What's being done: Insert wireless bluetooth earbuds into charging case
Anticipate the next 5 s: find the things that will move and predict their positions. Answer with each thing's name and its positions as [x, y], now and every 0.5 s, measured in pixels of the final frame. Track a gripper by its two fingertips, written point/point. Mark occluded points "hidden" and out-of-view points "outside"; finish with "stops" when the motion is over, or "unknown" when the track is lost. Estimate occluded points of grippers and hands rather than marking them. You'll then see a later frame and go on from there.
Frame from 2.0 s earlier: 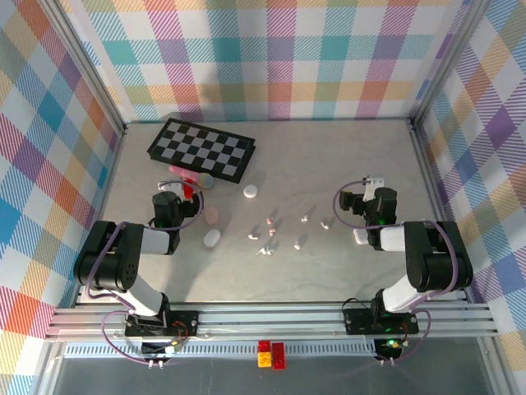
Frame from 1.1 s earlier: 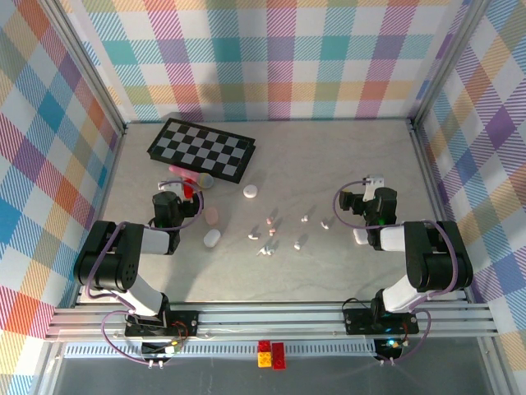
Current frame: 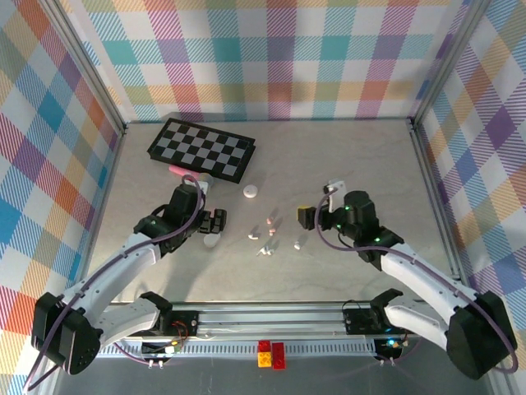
white oval charging case: [212, 239] hidden hidden hidden hidden hidden [256, 218] [265, 210] [276, 191] [275, 185] [276, 184]
robot's left gripper: [189, 207]/[219, 215] [195, 232]/[221, 240] [204, 237]/[222, 244] [209, 239]/[219, 244] [221, 221]/[230, 225] [244, 214]/[250, 223] [256, 218]/[260, 228] [258, 209]/[266, 227] [261, 183]/[277, 209] [274, 178]/[282, 197] [275, 176]/[281, 194]
robot's right gripper: [304, 203]/[330, 194] [287, 209]/[312, 199] [284, 209]/[309, 199] [284, 209]/[309, 200] [283, 200]/[308, 201] [271, 205]/[285, 210] [259, 212]/[267, 216] [267, 204]/[270, 206] [283, 181]/[283, 185] [284, 174]/[282, 179] [284, 174]/[283, 178]

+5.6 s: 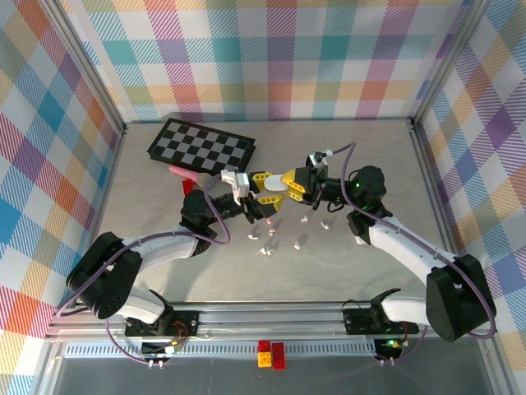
robot's left gripper: [278, 177]/[284, 194] [279, 177]/[284, 192] [279, 177]/[284, 193] [280, 178]/[285, 193] [281, 180]/[284, 192] [279, 185]/[282, 196] [281, 187]/[283, 199] [281, 186]/[284, 197] [282, 187]/[284, 198] [280, 186]/[283, 197] [268, 186]/[271, 196]
robot's right gripper: [285, 173]/[284, 178] [285, 174]/[284, 178] [285, 173]/[284, 178] [286, 174]/[285, 178] [287, 174]/[285, 178] [297, 172]/[302, 182] [299, 190]/[317, 178] [288, 191]/[309, 173] [291, 174]/[314, 158] [312, 165]/[337, 156] [316, 195]/[338, 200]

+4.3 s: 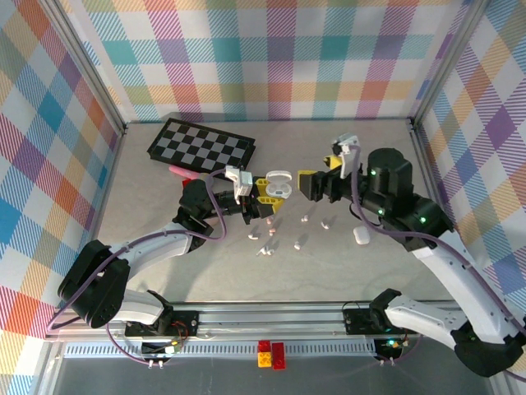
white oval charging case: [279, 185] [270, 186] [264, 185] [263, 186] [263, 186] [263, 186] [263, 186] [262, 187] [264, 184] stops
robot's left gripper: [281, 186]/[284, 197] [273, 186]/[275, 197] [266, 186]/[269, 196] [265, 185]/[268, 196] [266, 186]/[268, 197] [266, 187]/[269, 197] [266, 187]/[269, 198] [265, 187]/[268, 198] [265, 185]/[268, 195] [267, 182]/[271, 192] [267, 183]/[272, 192]
robot's right gripper: [303, 166]/[328, 154] [323, 177]/[347, 179] [308, 212]/[319, 218] [308, 211]/[316, 218] [303, 208]/[311, 214] [301, 209]/[308, 214] [299, 211]/[304, 214] [301, 212]/[304, 213] [302, 203]/[305, 204] [303, 189]/[307, 190] [287, 181]/[292, 181]

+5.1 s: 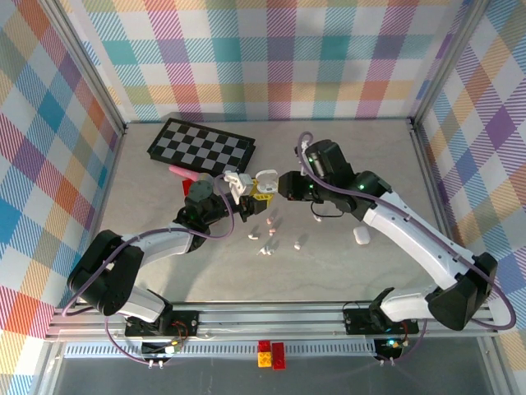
white oval charging case: [267, 182] [265, 183] [265, 183] [265, 183] [262, 178] [259, 174] [257, 172] stops
robot's left gripper: [267, 183]/[272, 192] [267, 184]/[272, 193] [267, 183]/[272, 192] [266, 183]/[271, 192] [264, 179]/[269, 188] [259, 174]/[265, 183] [257, 173]/[263, 182] stops
robot's right gripper: [282, 180]/[286, 180] [266, 176]/[270, 176] [261, 179]/[267, 179] [259, 179]/[268, 178] [291, 185]/[307, 185] [298, 228]/[314, 232] [284, 241]/[298, 248] [282, 241]/[296, 248] [284, 236]/[298, 244] [287, 231]/[300, 238] [289, 228]/[299, 233]

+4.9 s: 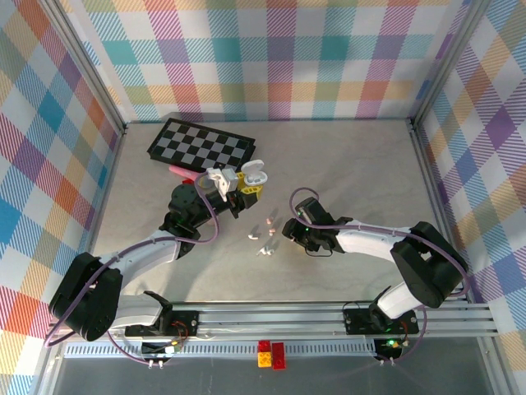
white oval charging case: [254, 173] [254, 174] [255, 175] [255, 176] [257, 180] [266, 185] [271, 187] stops
small white earbud: [251, 179] [251, 179] [252, 181] [252, 182] [254, 186] [262, 190] [266, 192] stops
robot's left gripper: [255, 175]/[261, 183] [255, 175]/[261, 184] [255, 175]/[261, 184] [255, 175]/[261, 184] [258, 182]/[263, 191] [267, 188]/[271, 197] [271, 189]/[275, 199] stops
robot's right gripper: [288, 228]/[300, 234] [291, 230]/[298, 233] [291, 229]/[295, 231] [295, 227]/[299, 228] [304, 207]/[309, 207] [298, 183]/[303, 182] [283, 182]/[288, 180] [280, 185]/[284, 182] [279, 185]/[284, 182] [280, 187]/[285, 183] [277, 188]/[284, 183]

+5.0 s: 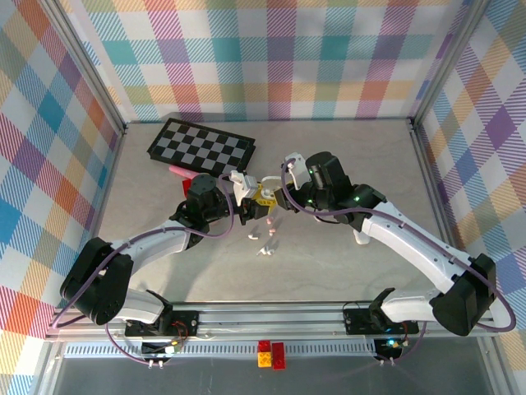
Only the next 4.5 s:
white oval charging case: [272, 188] [272, 187] [271, 187] [272, 187] [271, 184] [274, 179] [283, 179] [293, 179] [292, 185] [292, 192]
robot's left gripper: [273, 191]/[276, 200] [273, 189]/[276, 199] [272, 188]/[276, 198] [272, 189]/[275, 199] [271, 184]/[275, 194] [271, 178]/[275, 188] [271, 177]/[275, 187] [259, 169]/[274, 197] [248, 172]/[267, 196] [224, 176]/[250, 188]
robot's right gripper: [277, 188]/[284, 183] [280, 188]/[293, 180] [275, 159]/[290, 156] [274, 168]/[289, 165] [291, 170]/[304, 174] [276, 171]/[279, 179] [273, 169]/[273, 172] [296, 169]/[298, 172] [296, 186]/[300, 189] [294, 179]/[304, 186]

